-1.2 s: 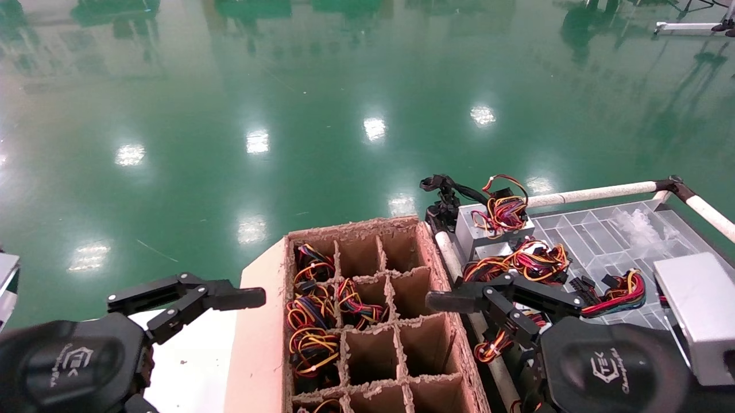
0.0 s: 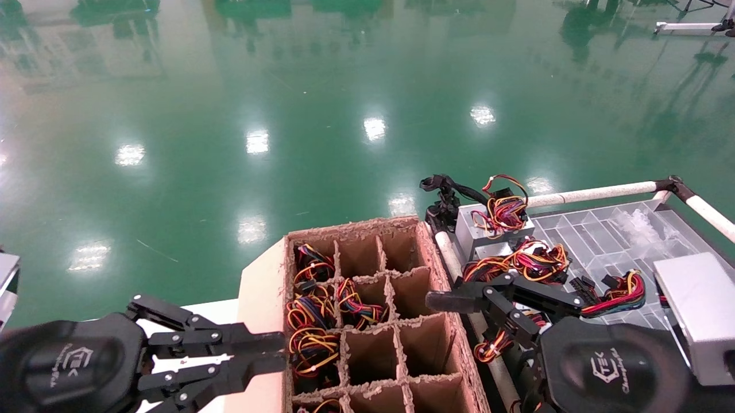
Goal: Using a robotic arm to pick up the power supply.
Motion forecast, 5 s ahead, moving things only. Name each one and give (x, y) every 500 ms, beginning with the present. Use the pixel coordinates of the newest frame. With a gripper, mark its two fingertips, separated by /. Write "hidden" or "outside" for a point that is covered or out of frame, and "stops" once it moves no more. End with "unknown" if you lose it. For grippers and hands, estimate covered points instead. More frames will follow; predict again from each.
grey power supply with colored cables: (365, 311) (365, 311) (365, 311) (365, 311) (365, 311) (365, 311) (365, 311) (365, 309) (365, 292) (387, 239) (489, 176)
robot's left gripper: (282, 361)/(282, 335) (283, 351)/(283, 344) (282, 357)/(282, 338) (277, 383)/(277, 318) (264, 412)/(266, 300) outside/(261, 294) stops
robot's right gripper: outside/(434, 328) outside/(434, 328) (435, 400)/(441, 316) (408, 332)/(418, 277) (358, 325)/(366, 274) (351, 324)/(355, 282) (352, 314)/(354, 291) (354, 305)/(354, 298) (360, 273)/(360, 270) (385, 189)/(386, 186) (508, 112)/(510, 107)

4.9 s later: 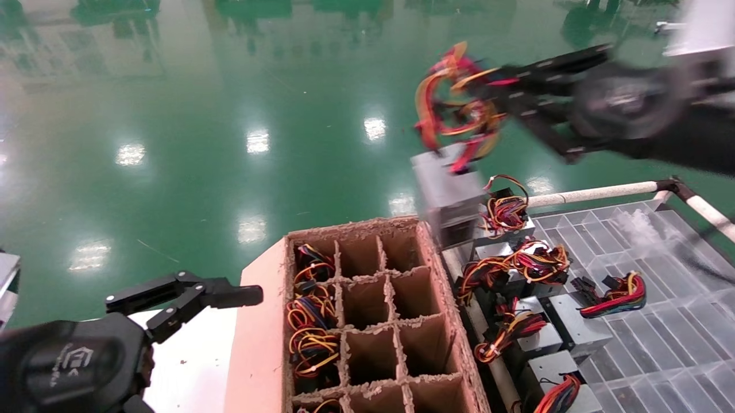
grey power supply with colored cables: (454, 161) (630, 239) (673, 306) (674, 361) (653, 370) (627, 368) (655, 385) (685, 392) (667, 384) (637, 370) (627, 370)
robot's right gripper: (474, 115)/(476, 111) (645, 151)/(647, 145) outside (724, 328)/(725, 323) (654, 342)/(654, 337) (644, 338)/(645, 333) (685, 374)/(686, 369) (725, 390)/(727, 386) (690, 371)/(692, 367) (651, 340)/(653, 337) (641, 333)/(642, 330)

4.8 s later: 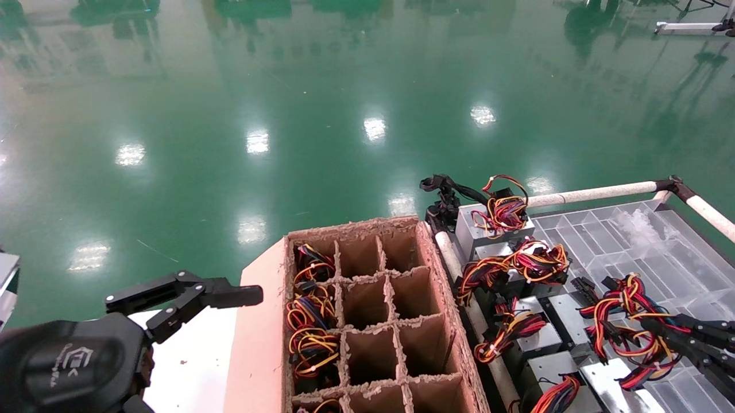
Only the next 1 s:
robot's right gripper: (643, 333)/(645, 330) (639, 336)/(641, 333) (623, 324)/(629, 312)

